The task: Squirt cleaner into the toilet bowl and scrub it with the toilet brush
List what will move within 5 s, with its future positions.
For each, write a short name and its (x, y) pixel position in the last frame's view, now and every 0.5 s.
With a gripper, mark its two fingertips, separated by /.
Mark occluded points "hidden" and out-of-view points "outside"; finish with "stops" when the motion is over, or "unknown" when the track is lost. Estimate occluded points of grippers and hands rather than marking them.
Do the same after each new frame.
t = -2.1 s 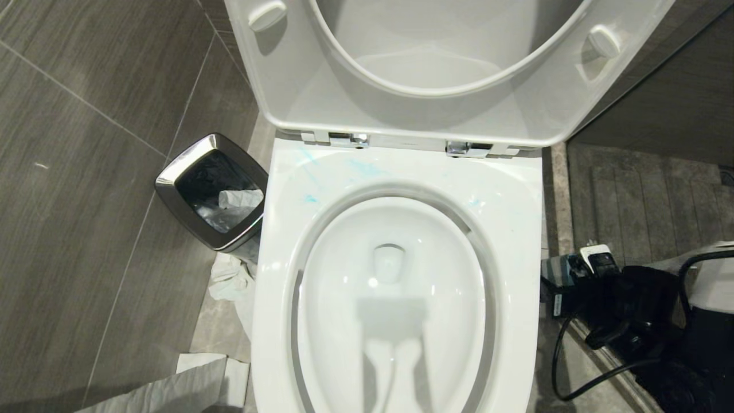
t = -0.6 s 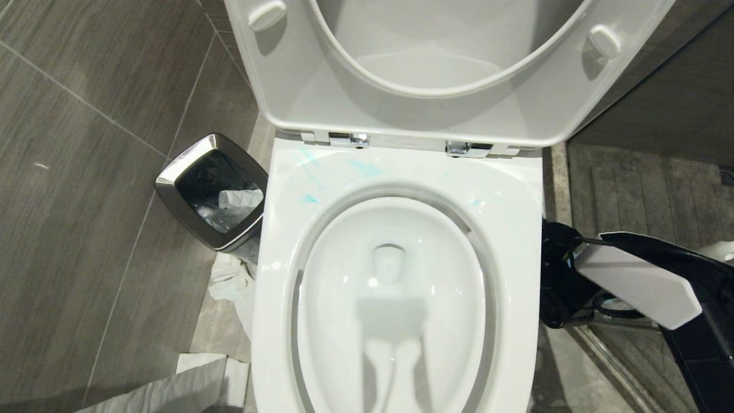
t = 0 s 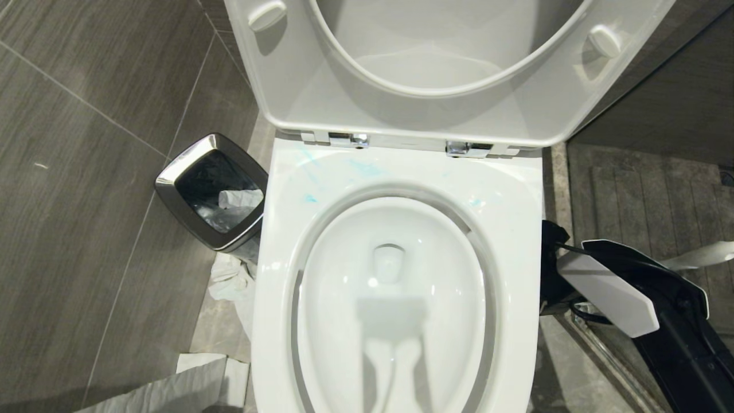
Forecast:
white cleaner bottle with orange cap: hidden hidden hidden hidden hidden (520, 195) (546, 176) (594, 155) (641, 176) (682, 199) (700, 212)
robot's right gripper: (478, 200)/(520, 195) (476, 198)/(517, 193) (475, 195)/(517, 190) (484, 189)/(510, 186) (492, 188)/(514, 187) (513, 162)/(537, 162) (537, 148)/(564, 149) (579, 142)/(611, 142) (656, 141)/(698, 143) (694, 174)/outside (706, 183)/outside

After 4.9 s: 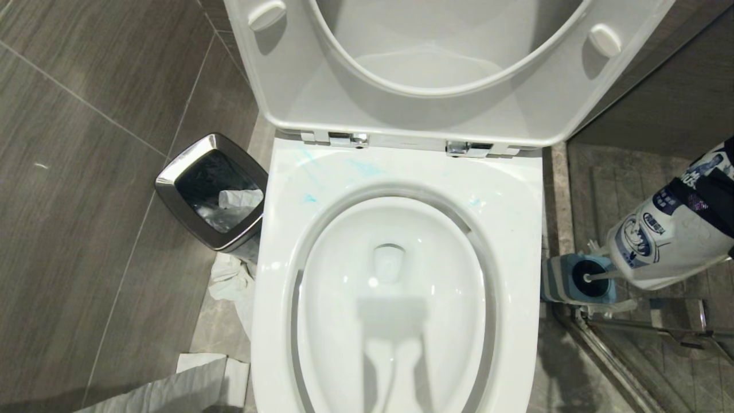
white cleaner bottle with orange cap: (694, 212) (718, 210) (721, 209) (724, 209) (721, 206) (714, 201) (699, 191) (638, 156) (559, 184) (537, 180) (517, 161)
robot's right gripper: (704, 180)/outside (732, 178)/outside outside outside outside outside (710, 158)/outside (612, 154)/(655, 137) (531, 186)/(569, 163) (511, 187)/(540, 157) (496, 170)/(508, 132)

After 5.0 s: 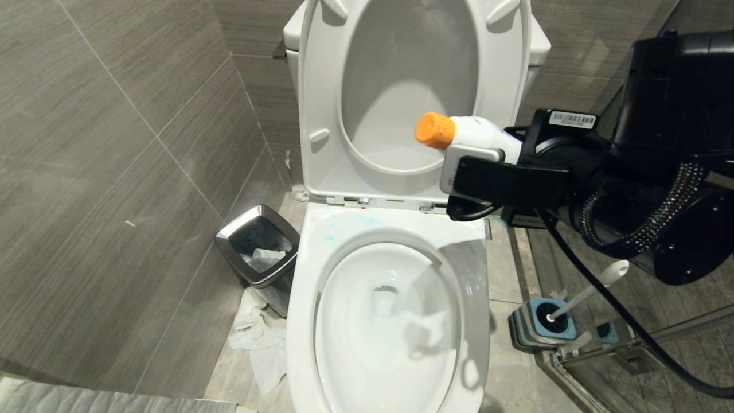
white cleaner bottle with orange cap: (517, 161) (517, 144) (532, 106) (525, 83) (519, 81) (515, 85) (511, 92) (505, 115) (497, 143) (512, 145) (541, 130)
robot's right gripper: (496, 170)/(508, 132) (501, 163)/(497, 127) (514, 137)/(497, 106) (503, 114)/(481, 85) (493, 119)/(470, 91) (491, 122)/(470, 93) (491, 124)/(472, 94) (489, 137)/(478, 102) (474, 159)/(479, 122) (460, 166)/(480, 135) (514, 127)/(544, 115)

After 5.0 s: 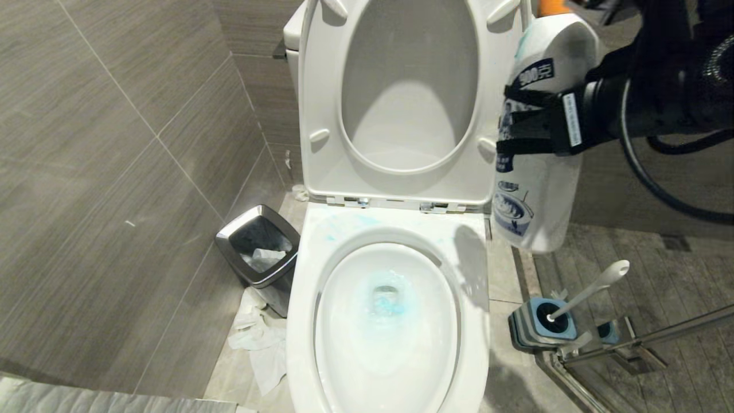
white cleaner bottle with orange cap: (541, 130) (624, 155) (658, 156) (618, 160) (593, 156) (580, 160) (565, 160) (551, 172) (544, 187) hidden hidden
robot's right gripper: (514, 127)/(544, 115) (614, 158)/(648, 152) (639, 145)/(671, 139) (604, 152)/(631, 147) (578, 150)/(602, 146) (566, 163)/(589, 159) (552, 157)/(574, 153) (541, 162)/(562, 158) (529, 159)/(549, 155) (528, 155)/(548, 150) (528, 153)/(548, 148)

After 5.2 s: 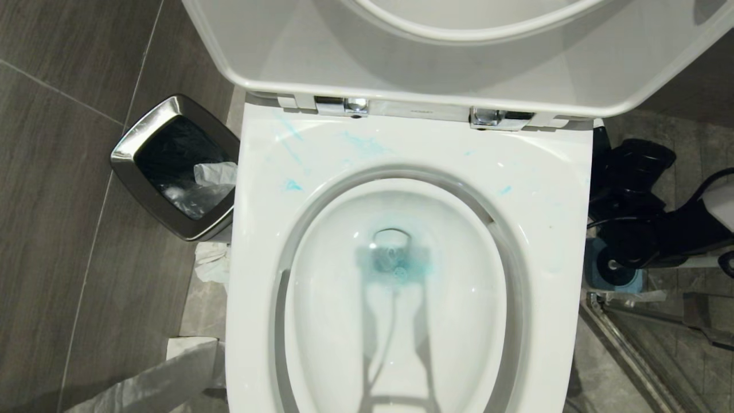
robot's right gripper: (527, 152)/(548, 147) (528, 144)/(548, 140) (521, 145)/(541, 141) (516, 158)/(535, 154) (516, 159)/(535, 155) (517, 161)/(536, 157) (513, 164)/(537, 159) (504, 166)/(541, 158) (511, 171)/(554, 162) (541, 172)/(583, 163) (617, 179)/(619, 179)

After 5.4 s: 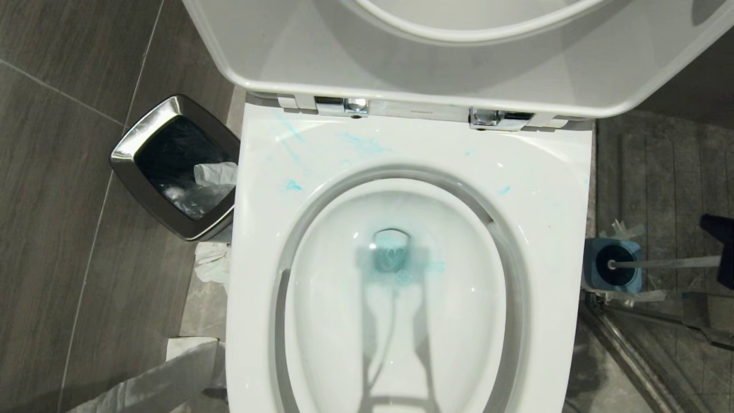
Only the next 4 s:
robot's right gripper: (706, 225)/(707, 224) outside outside outside outside (729, 354)/outside (711, 320)/outside (694, 308)/outside (663, 288)/outside

